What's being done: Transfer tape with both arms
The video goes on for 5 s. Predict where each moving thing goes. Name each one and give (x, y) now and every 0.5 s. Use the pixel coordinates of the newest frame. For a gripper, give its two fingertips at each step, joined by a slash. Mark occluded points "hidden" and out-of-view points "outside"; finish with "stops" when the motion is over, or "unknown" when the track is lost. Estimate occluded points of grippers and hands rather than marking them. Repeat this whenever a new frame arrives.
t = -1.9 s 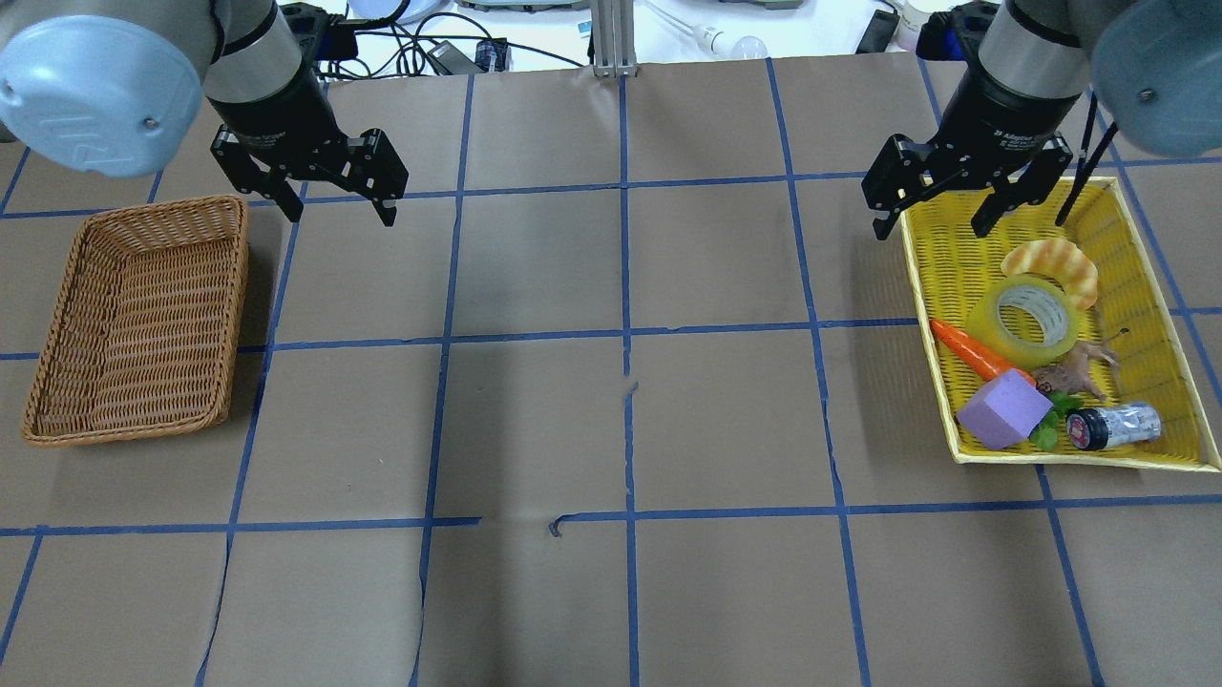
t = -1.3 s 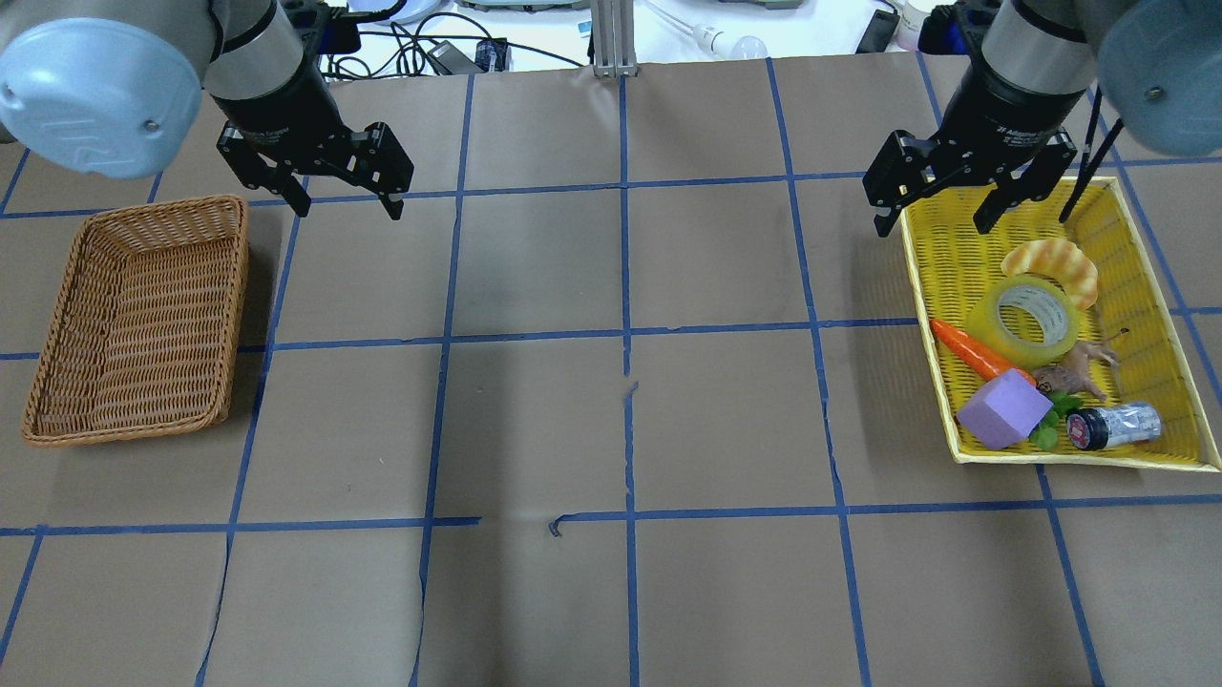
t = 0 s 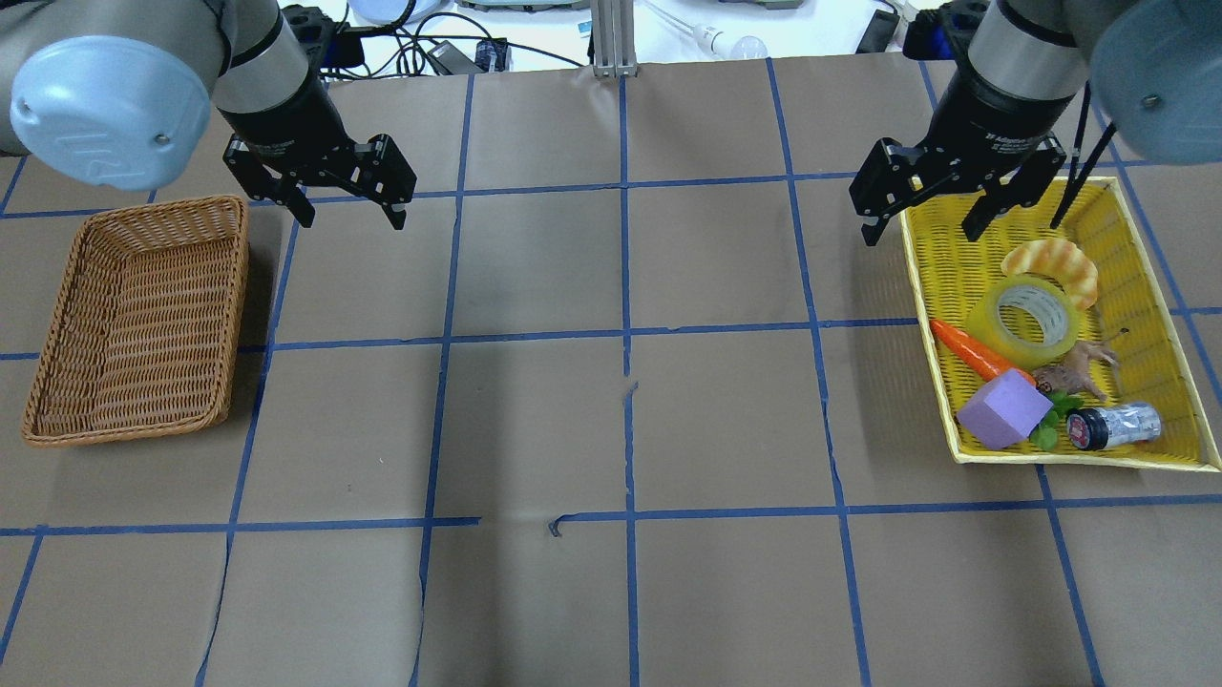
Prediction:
yellow tape roll: (1027, 321) (1027, 321) (1027, 321) (1027, 321) (1027, 321) (1033, 325) (1039, 329) (985, 303) (908, 264) (787, 274) (631, 359)
robot's right gripper: (871, 238)/(963, 234) (845, 246)/(937, 241) (896, 221)/(991, 234) (970, 228)/(1051, 261) (968, 266)/(1036, 302) (970, 289)/(1033, 325) (984, 305)/(1011, 321) (1021, 257)/(1037, 266) (936, 203)/(952, 212) (743, 240)/(757, 250) (597, 324)/(608, 335)

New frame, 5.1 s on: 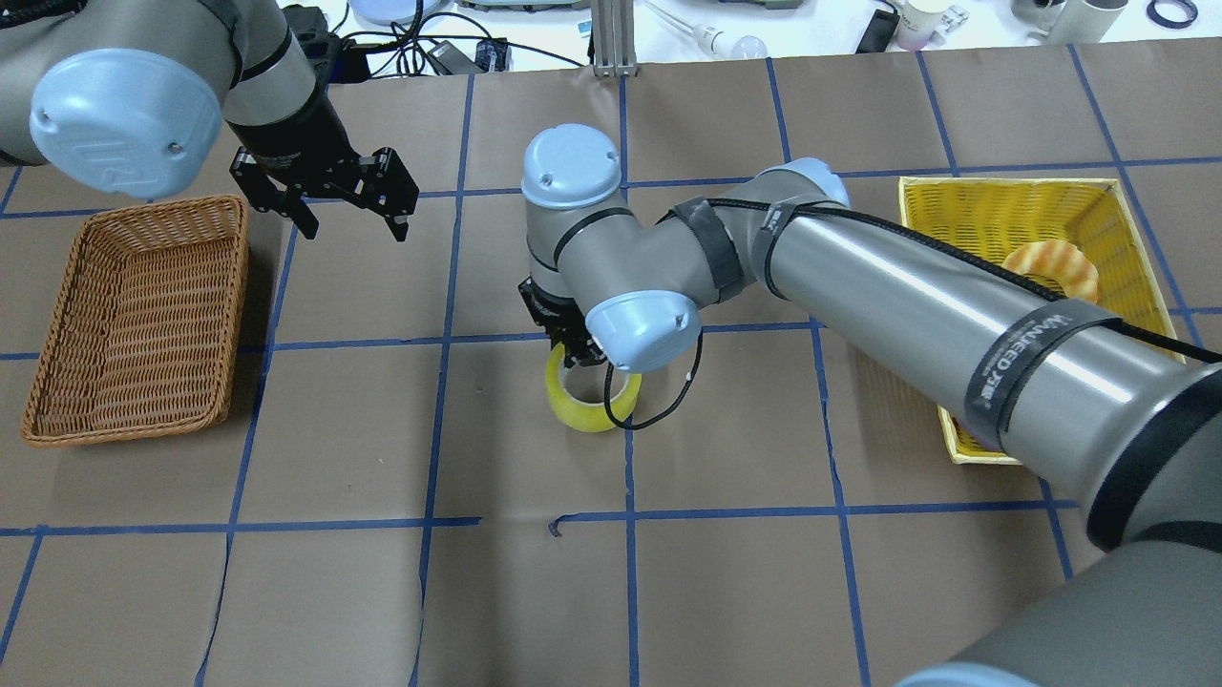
yellow tape roll: (592, 385) (553, 427) (546, 426) (546, 426) (546, 426) (546, 426) (546, 426) (518, 402) (454, 346) (300, 313) (204, 310)
robot's left gripper: (317, 232)/(400, 234) (318, 234)/(400, 235) (322, 235)/(404, 236) (366, 276)/(446, 278) (456, 367)/(530, 370) (473, 431)/(543, 437) (475, 431)/(543, 437) (498, 424)/(516, 425) (426, 358)/(442, 358) (254, 291)/(271, 293) (99, 319)/(115, 322)
robot's right gripper: (567, 347)/(578, 357) (521, 392)/(534, 404) (560, 308)/(611, 347) (719, 215)/(792, 240) (827, 182)/(910, 196) (861, 198)/(951, 193) (847, 215)/(935, 209) (848, 223)/(937, 218) stops

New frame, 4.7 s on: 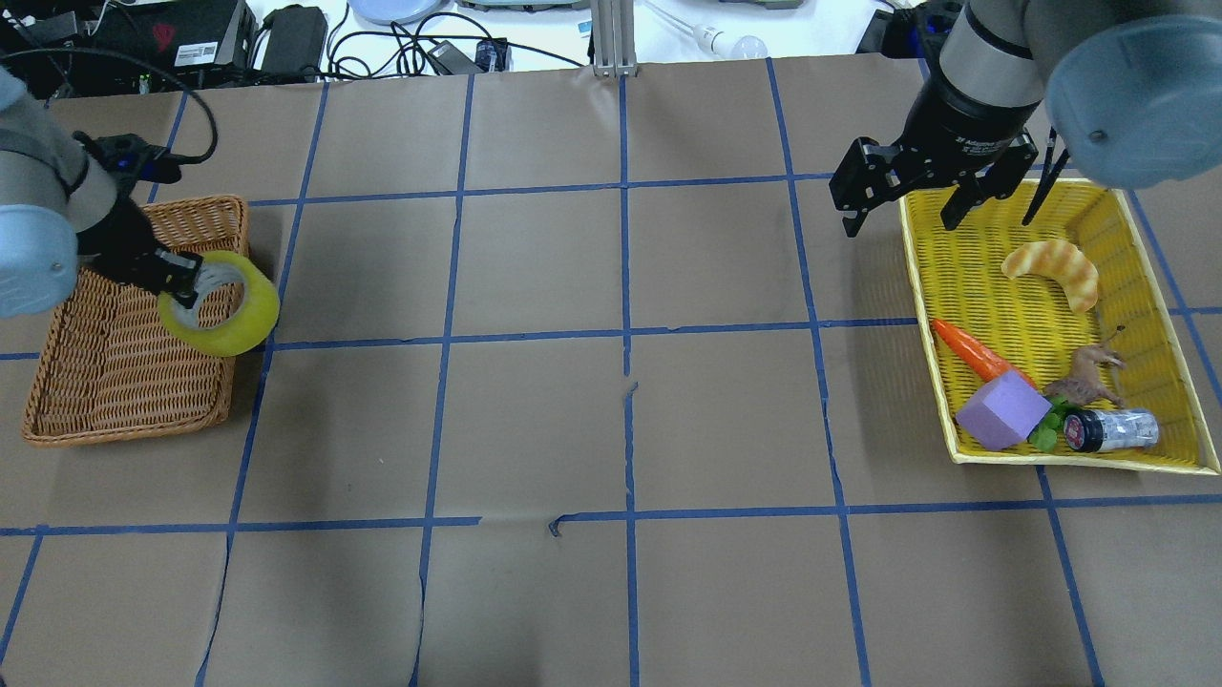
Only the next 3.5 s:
yellow tape roll: (220, 303) (192, 314) (164, 325) stops
robot's left gripper: (171, 299)/(188, 301) (91, 321)/(107, 324) (100, 316)/(121, 320) (59, 262)/(129, 281) (149, 200)/(223, 218) (214, 193)/(296, 200) (223, 202)/(314, 210) (253, 205)/(346, 213)
robot's right gripper: (851, 229)/(941, 224) (851, 229)/(941, 224) (851, 230)/(941, 224) (852, 229)/(942, 223) (852, 230)/(943, 224) (855, 247)/(946, 241) (862, 257)/(955, 251) (870, 260)/(964, 253)

